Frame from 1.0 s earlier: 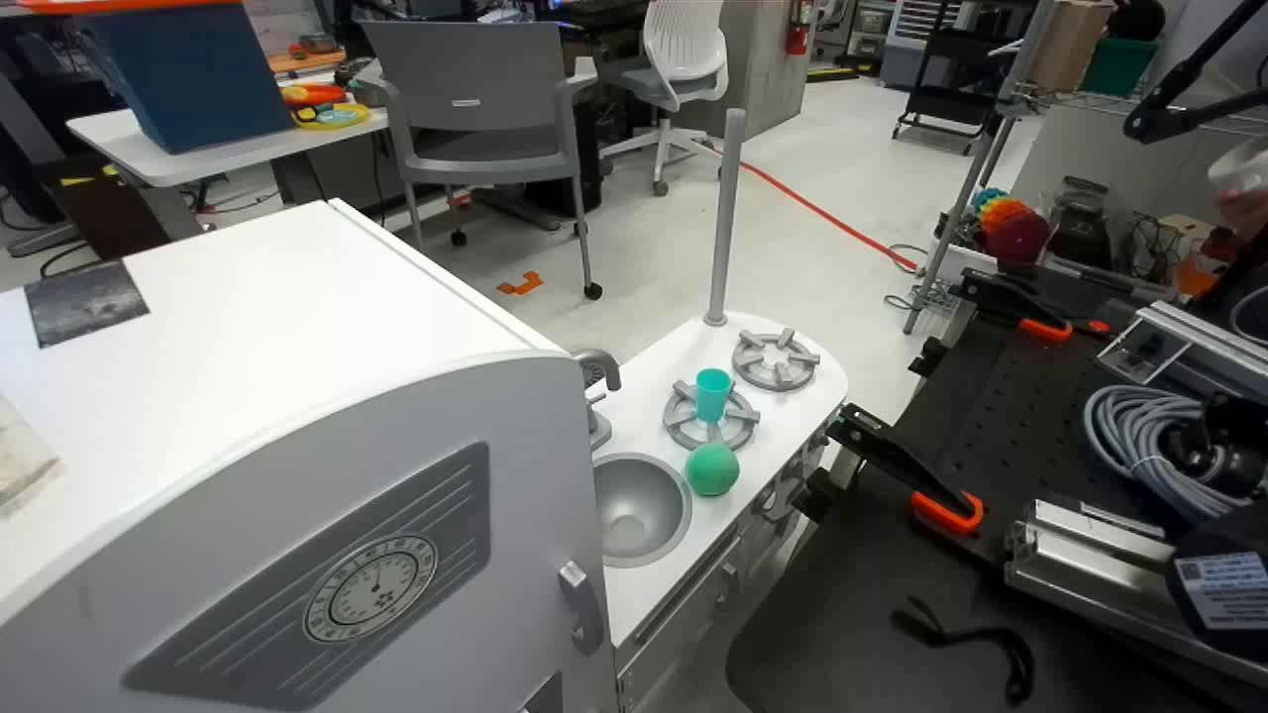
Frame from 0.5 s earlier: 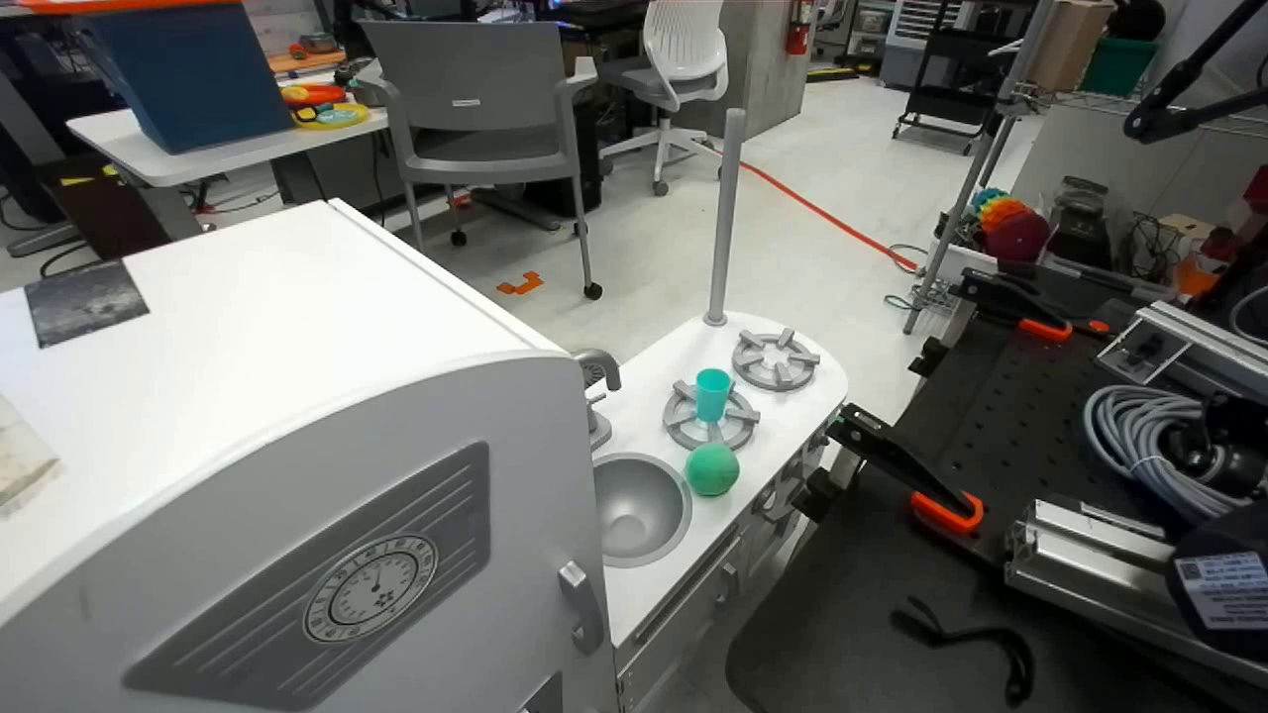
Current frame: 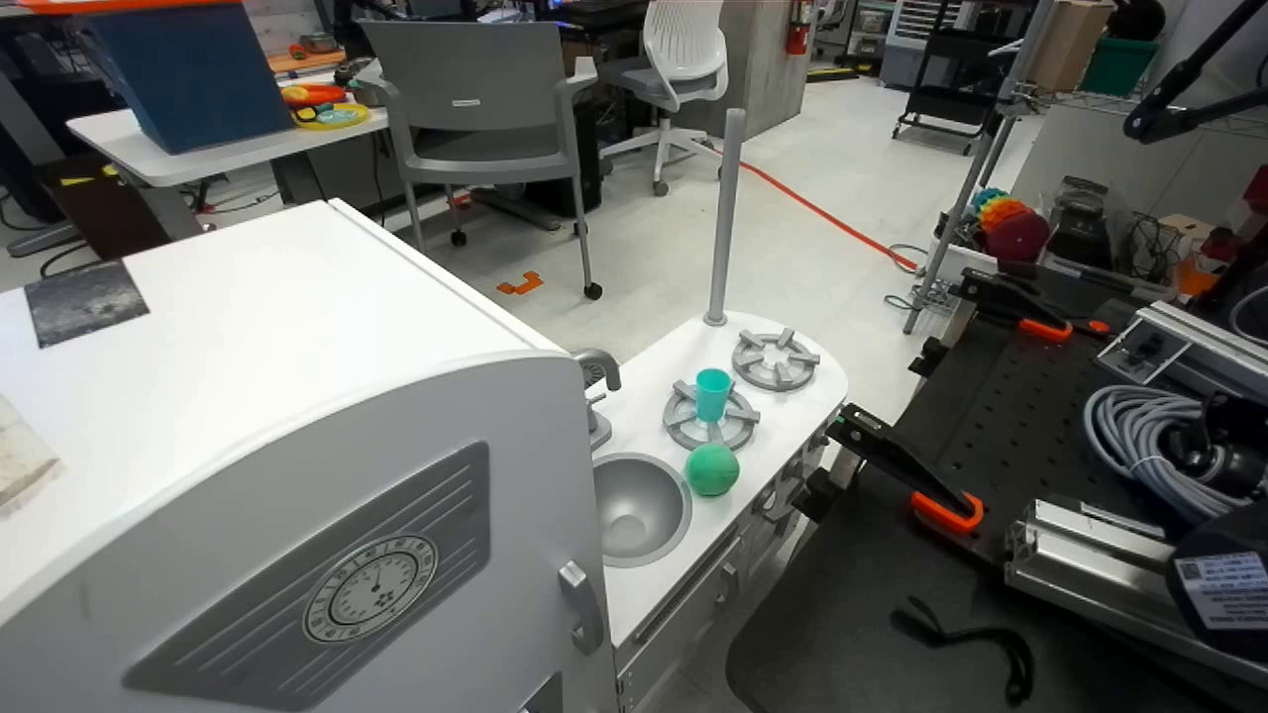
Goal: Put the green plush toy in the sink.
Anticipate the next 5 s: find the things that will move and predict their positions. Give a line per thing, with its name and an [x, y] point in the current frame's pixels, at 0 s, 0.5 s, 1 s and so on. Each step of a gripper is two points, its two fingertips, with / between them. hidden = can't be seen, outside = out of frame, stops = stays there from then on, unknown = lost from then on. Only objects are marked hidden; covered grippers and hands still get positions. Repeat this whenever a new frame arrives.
green plush ball: [711, 469] [711, 469] [711, 469] [711, 469] [711, 469] [711, 469] [711, 469] [711, 470] [703, 475] [681, 475] [658, 474]
black two-finger gripper: outside outside outside outside [759, 253]/[823, 217] [722, 332]/[782, 295] [685, 412]/[741, 372] [672, 469]/[727, 424] [676, 497]/[723, 458] [656, 493]/[699, 458] [636, 489]/[675, 458]

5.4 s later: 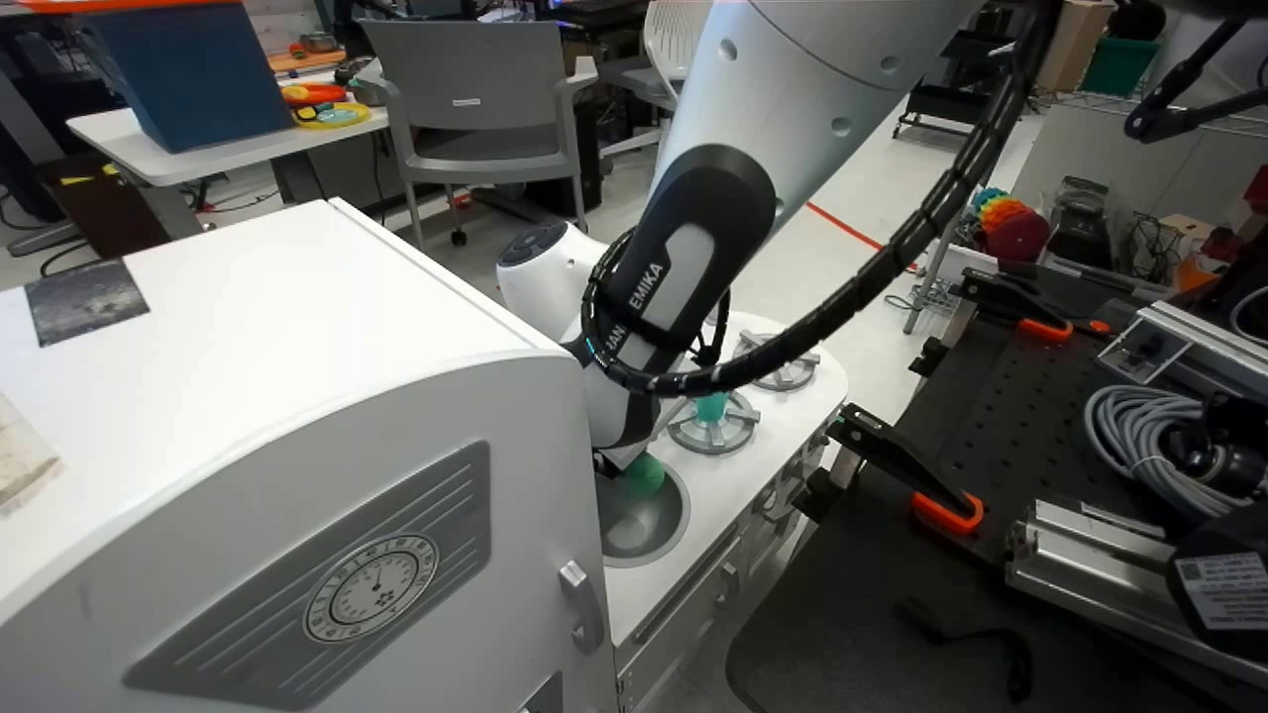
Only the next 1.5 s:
green plush ball: [640, 473] [635, 482] [632, 502] [629, 526]
black two-finger gripper: [620, 485]/[656, 458] [615, 495]/[651, 466] [628, 508]/[672, 468] [646, 522]/[700, 469]

